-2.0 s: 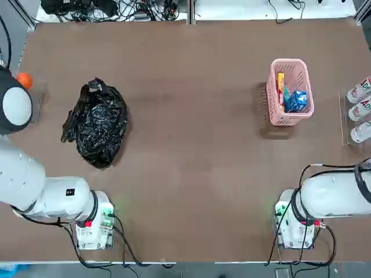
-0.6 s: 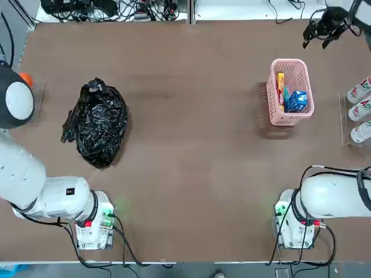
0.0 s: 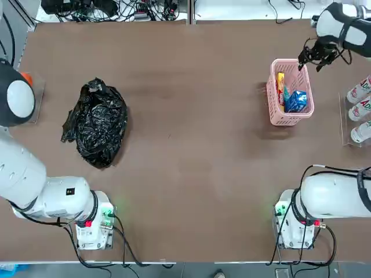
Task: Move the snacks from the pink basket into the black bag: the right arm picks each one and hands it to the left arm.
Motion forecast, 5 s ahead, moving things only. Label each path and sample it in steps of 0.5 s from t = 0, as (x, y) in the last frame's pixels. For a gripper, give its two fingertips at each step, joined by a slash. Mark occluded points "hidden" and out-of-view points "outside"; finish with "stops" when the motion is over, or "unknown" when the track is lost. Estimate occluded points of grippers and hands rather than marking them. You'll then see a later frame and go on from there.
right gripper: (300, 71)/(318, 72) (297, 82)/(314, 85) (295, 88)/(312, 91) (294, 92)/(311, 95) (293, 95)/(309, 98) (291, 96)/(308, 99) (291, 97)/(306, 100) (291, 97)/(305, 100) stops

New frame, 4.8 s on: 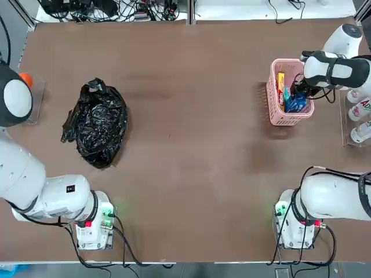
blue cookie box: (296, 102) (296, 102) (297, 101) (300, 91) (304, 80) (295, 70) (268, 60) (240, 49) (212, 46) (197, 48) (183, 43)
left gripper: outside outside outside outside outside outside outside (95, 27)/(100, 14) (120, 38)/(132, 23) (142, 44)/(150, 28) (156, 49)/(159, 34)
right gripper: (293, 97)/(303, 100) (293, 97)/(303, 100) (295, 94)/(304, 97) (301, 80)/(310, 83) (307, 66)/(316, 69) (301, 54)/(310, 58) (277, 43)/(284, 52) (253, 32)/(259, 45) (225, 32)/(228, 47) (211, 38)/(212, 53) (198, 35)/(198, 50)

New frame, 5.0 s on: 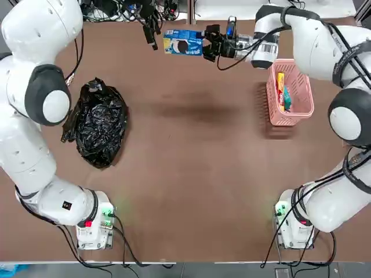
blue cookie box: (183, 43) (177, 41) (177, 44) (176, 43) (176, 43) (175, 43) (166, 41) (142, 56) (124, 85) (113, 92) (102, 100)
left gripper: (156, 49)/(159, 34) (157, 52)/(160, 35) (157, 61)/(165, 42) (158, 59)/(164, 41) (160, 57)/(162, 40) (160, 55)/(161, 44) (150, 50)/(151, 44) (127, 58)/(129, 53) (110, 82)/(114, 78) (99, 90)/(103, 86) (87, 99)/(92, 93)
right gripper: (198, 35)/(198, 50) (192, 32)/(192, 49) (190, 34)/(192, 49) (189, 33)/(191, 49) (189, 32)/(190, 49) (188, 32)/(190, 49) (189, 25)/(188, 48) (194, 21)/(192, 45) (214, 20)/(217, 38) (236, 29)/(244, 41) (258, 38)/(270, 43)

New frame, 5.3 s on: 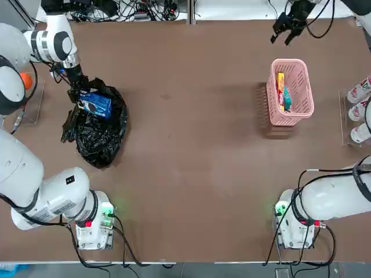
left gripper: (81, 104)/(85, 98) (80, 86)/(91, 75) (80, 60)/(91, 46) (76, 41)/(91, 29) (68, 29)/(85, 19) outside outside outside outside outside outside
right gripper: (272, 43)/(286, 45) (284, 52)/(300, 51) (286, 63)/(303, 63) (284, 75)/(301, 76) (283, 83)/(300, 86) (283, 89)/(299, 92) (281, 92)/(297, 96) (280, 96)/(294, 100) (279, 99)/(292, 103) (278, 99)/(291, 104) (278, 99)/(290, 105)

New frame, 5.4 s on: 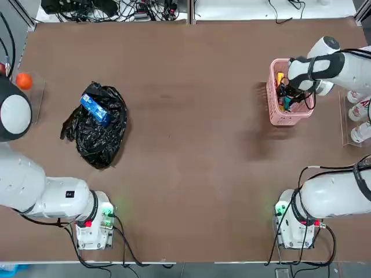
yellow snack bag: (281, 92) (280, 92) (280, 92) (281, 92) (281, 92) (281, 91) (282, 88) (284, 87) (286, 89) (287, 91) (289, 93)
right gripper: (277, 99)/(289, 105) (277, 99)/(288, 106) (278, 100)/(287, 106) (280, 101)/(284, 104) (280, 101)/(283, 103) (279, 98)/(282, 101) (278, 95)/(281, 96) (283, 89)/(285, 90) (286, 89)/(289, 90) (289, 91)/(291, 92) (292, 93)/(294, 93)

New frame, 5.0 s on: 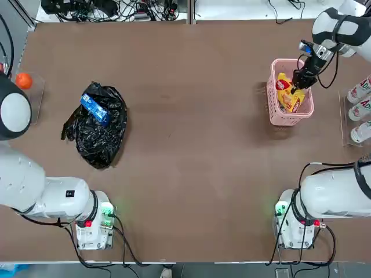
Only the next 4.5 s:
yellow snack bag: (289, 93) (292, 90) (293, 86) (294, 82) (294, 80) (293, 76) (292, 70) (278, 61) (260, 51) (247, 40)
left gripper: outside outside outside outside outside outside outside outside (94, 22)/(105, 7) (118, 30)/(130, 12)
right gripper: (292, 93)/(294, 93) (296, 89)/(298, 89) (297, 84)/(299, 85) (297, 81)/(300, 81) (298, 78)/(300, 79) (299, 74)/(301, 74) (300, 68)/(302, 69) (287, 61)/(289, 62) (270, 52)/(273, 53) (257, 43)/(259, 45)

